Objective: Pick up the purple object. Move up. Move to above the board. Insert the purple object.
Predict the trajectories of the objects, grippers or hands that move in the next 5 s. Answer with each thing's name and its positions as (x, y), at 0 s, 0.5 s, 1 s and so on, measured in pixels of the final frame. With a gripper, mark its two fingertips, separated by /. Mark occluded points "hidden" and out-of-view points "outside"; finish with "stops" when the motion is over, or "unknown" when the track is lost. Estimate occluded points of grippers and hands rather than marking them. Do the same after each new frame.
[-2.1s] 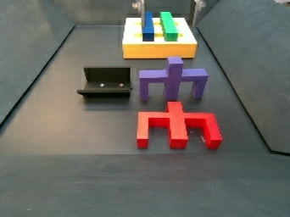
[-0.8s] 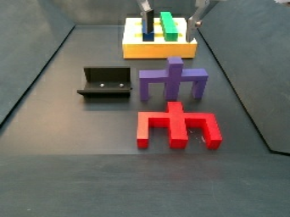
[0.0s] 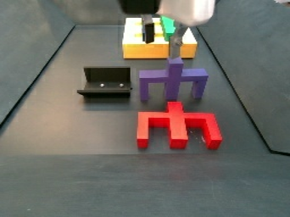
gripper: (150, 42)/(171, 56) (153, 51)/(164, 68) (160, 62)/(170, 81) (165, 64)/(171, 83) (171, 61)/(178, 80) (170, 59)/(177, 77) (168, 58)/(177, 76) (161, 52)/(180, 68) (148, 50)/(174, 63) (143, 51)/(176, 60) (141, 45)/(179, 48)

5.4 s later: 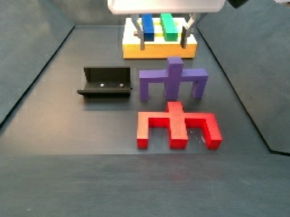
purple three-pronged block: (173, 79) (173, 79) (173, 79) (173, 79) (173, 79) (176, 80) (175, 80) (177, 67) (183, 23) (180, 4) hidden
gripper: (143, 48)/(181, 46) (149, 57)/(186, 54) (153, 64)/(189, 61) (153, 70)/(188, 67) (164, 69)/(180, 68) (167, 70)/(183, 69) (166, 70)/(182, 69) (166, 57)/(183, 56) (173, 5)/(194, 4) outside outside

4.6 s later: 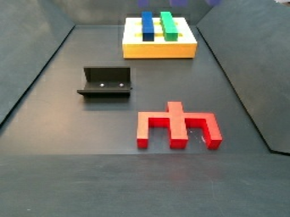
purple three-pronged block: (179, 1) hidden hidden hidden (156, 2) (158, 5) (158, 6) (158, 7) (158, 9) (158, 10) (157, 11)

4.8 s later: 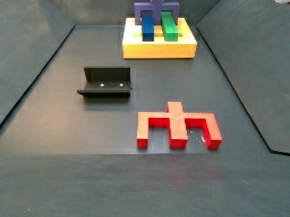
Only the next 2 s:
gripper: outside outside outside (150, 3)/(161, 2) (151, 8)/(161, 7)

